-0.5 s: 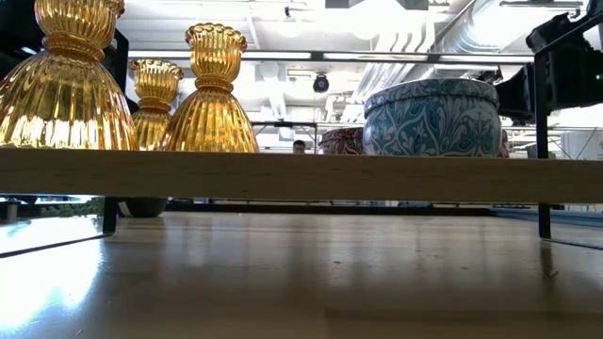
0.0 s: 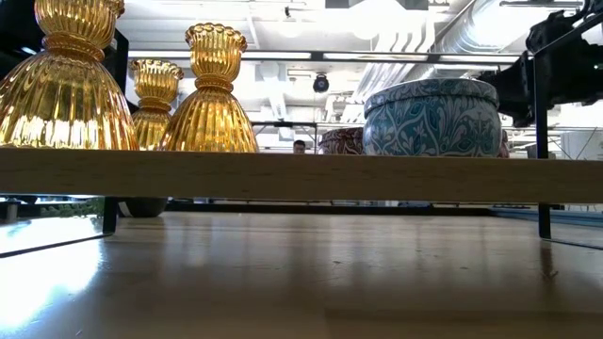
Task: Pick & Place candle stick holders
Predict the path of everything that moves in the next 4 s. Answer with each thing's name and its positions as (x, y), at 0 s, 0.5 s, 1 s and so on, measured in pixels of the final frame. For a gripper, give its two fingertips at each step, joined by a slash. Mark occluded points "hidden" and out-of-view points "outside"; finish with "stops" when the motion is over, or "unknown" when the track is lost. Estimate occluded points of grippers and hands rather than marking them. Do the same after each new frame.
robot's left gripper: (169, 108)/(169, 108) (169, 108)/(169, 108) (166, 107)/(166, 107) (164, 107)/(164, 107) (155, 101)/(155, 101) (149, 96)/(149, 96) stops

